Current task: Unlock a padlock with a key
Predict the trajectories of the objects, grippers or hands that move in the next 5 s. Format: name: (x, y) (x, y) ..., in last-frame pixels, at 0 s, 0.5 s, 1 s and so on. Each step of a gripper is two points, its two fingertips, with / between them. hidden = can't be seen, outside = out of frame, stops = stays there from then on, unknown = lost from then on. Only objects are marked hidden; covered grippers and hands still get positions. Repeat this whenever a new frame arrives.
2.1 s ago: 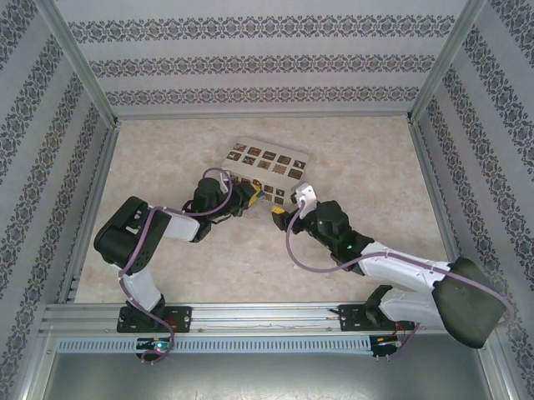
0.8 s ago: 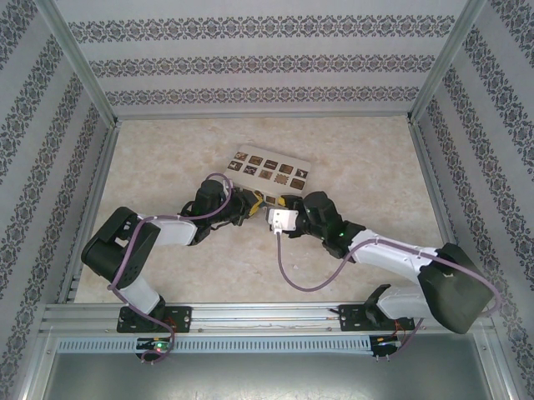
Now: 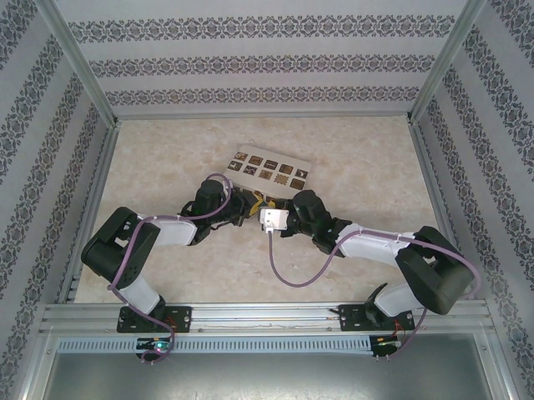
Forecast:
beige box with picture squares: (267, 177) (268, 178) (268, 178) (268, 177) (268, 176) (268, 177) (269, 179) (270, 182) (274, 184) (278, 183) (278, 183)
small blue padlock: (261, 201) (261, 202) (261, 201) (261, 201) hidden (261, 205) (263, 207) (267, 210) (277, 212) (286, 209) (286, 211)
small silver key: hidden hidden hidden hidden hidden hidden (266, 214) (271, 216) (280, 217) (287, 215) (289, 218)
robot's left gripper: (262, 203)/(263, 202) (263, 203)/(263, 202) (263, 204)/(263, 203) (262, 203)/(263, 202) (263, 202)/(263, 201) (263, 205)/(263, 204) (264, 209)/(264, 207) (262, 210)/(265, 202) (238, 193)/(246, 186) (218, 175)/(232, 170) (218, 169)/(235, 165)
robot's right gripper: (268, 213)/(270, 203) (266, 212)/(267, 205) (264, 208)/(265, 205) (265, 206)/(265, 205) (264, 205)/(264, 204) (264, 208)/(265, 208) (265, 212)/(265, 211) (269, 215)/(270, 215) (280, 216)/(281, 216) (289, 213)/(289, 213) (290, 216)/(291, 216)

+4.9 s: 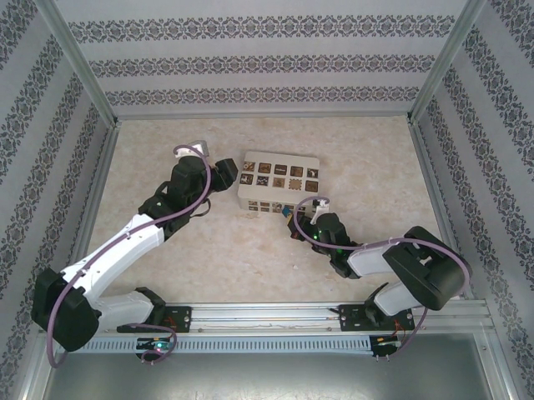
beige box with picture squares: (278, 183) (280, 182) (281, 181) (281, 181) (281, 181) (279, 180) (270, 175) stops
small blue padlock: (286, 211) (286, 212) (281, 213) (279, 213) (279, 213) (279, 212) (279, 205) stops
small silver key: (289, 217) (289, 219) (280, 220) (277, 221) (277, 221) (277, 220) (276, 213) stops
robot's left gripper: (218, 169)/(234, 164) (221, 176)/(237, 171) (219, 175)/(236, 168) (230, 174)/(248, 168) (240, 181)/(256, 176) (240, 191)/(254, 186) (238, 197)/(251, 193) (238, 198)/(251, 194) (230, 188)/(242, 183) (241, 169)/(248, 166) (254, 167)/(260, 165)
robot's right gripper: (290, 215)/(291, 215) (290, 219)/(290, 219) (295, 212)/(303, 215) (293, 208)/(311, 216) (288, 201)/(305, 209) (287, 194)/(304, 200) (280, 185)/(298, 188) (278, 183)/(295, 184) (288, 192)/(303, 192) (284, 196)/(296, 196) (278, 193)/(289, 193)

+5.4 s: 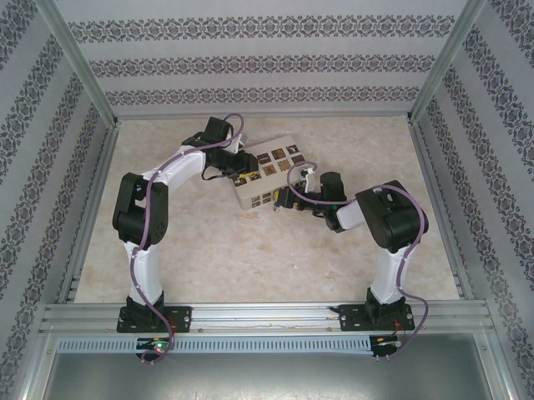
small blue padlock: (278, 202) (277, 202) (275, 202) (275, 203) (278, 203) (278, 201) (277, 200) (278, 198) (278, 195) (281, 192) (287, 191)
small silver key: (276, 209) (276, 208) (272, 208) (274, 209) (276, 212) (277, 209) (274, 207) (273, 204) (273, 201) (276, 198) (282, 197)
robot's right gripper: (275, 192)/(285, 192) (272, 193)/(280, 192) (272, 193)/(277, 192) (274, 194)/(277, 193) (277, 193)/(277, 193) (279, 191)/(279, 191) (279, 189)/(279, 189) (282, 188)/(282, 188) (284, 186)/(284, 186) (286, 183)/(286, 184) (292, 183)/(292, 183)

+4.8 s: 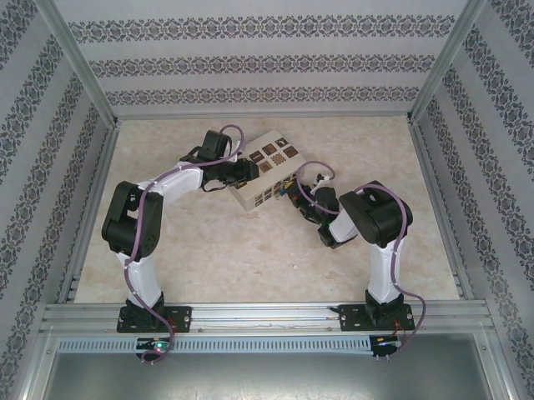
small blue padlock: (283, 191) (294, 191) (306, 190) (314, 196) (319, 202) (319, 206) (315, 210) (302, 227) (284, 234) (272, 233) (264, 233)
small silver key: (278, 197) (288, 197) (301, 197) (308, 202) (315, 209) (316, 213) (314, 218) (303, 236) (286, 244) (274, 243) (265, 242)
robot's left gripper: (256, 178)/(262, 176) (254, 180)/(262, 176) (224, 165)/(237, 163) (189, 182)/(216, 185) (177, 193)/(206, 202) (186, 193)/(212, 211) (207, 203)/(226, 225) stops
robot's right gripper: (288, 182)/(289, 182) (299, 182)/(300, 182) (313, 182)/(313, 182) (320, 186)/(320, 187) (325, 192)/(325, 192) (323, 192)/(324, 192) (316, 199)/(316, 199) (300, 219)/(301, 219) (283, 226)/(283, 226) (268, 225)/(268, 225) (262, 225)/(262, 225)

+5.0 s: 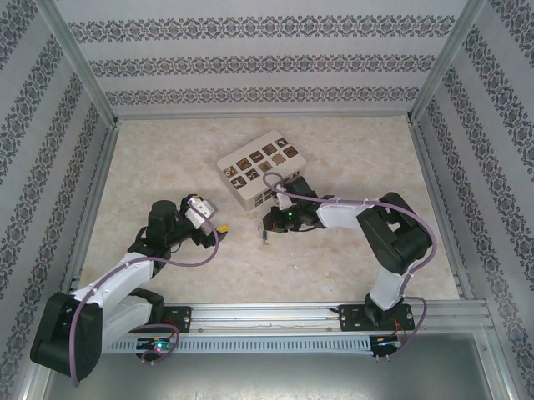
robot's left gripper: (209, 201)/(227, 225) (209, 201)/(227, 225) (209, 201)/(227, 225) (208, 200)/(227, 225) (208, 201)/(226, 226) (208, 202)/(226, 226) (209, 202)/(226, 227) (208, 202)/(226, 227) (202, 199)/(222, 222) (177, 187)/(206, 197) (175, 195)/(203, 202)
robot's right gripper: (262, 225)/(263, 225) (263, 223)/(263, 223) (261, 218)/(266, 219) (271, 207)/(277, 208) (308, 185)/(320, 185) (339, 184)/(367, 185) (340, 185)/(370, 184) (345, 190)/(373, 189) (347, 176)/(376, 176) stops

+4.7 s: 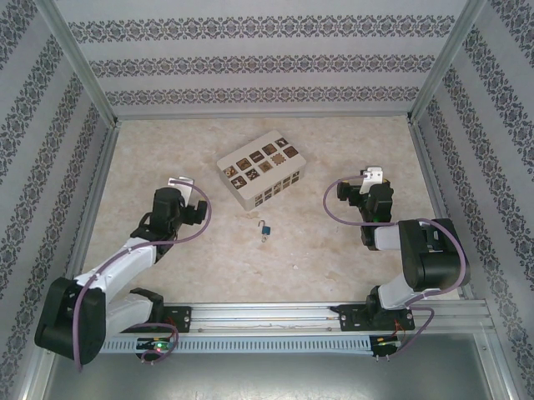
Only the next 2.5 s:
robot's left gripper: (173, 192)/(202, 199) (178, 191)/(206, 198) (182, 185)/(210, 192) (178, 183)/(206, 191) (166, 195)/(195, 199) (157, 179)/(186, 180)

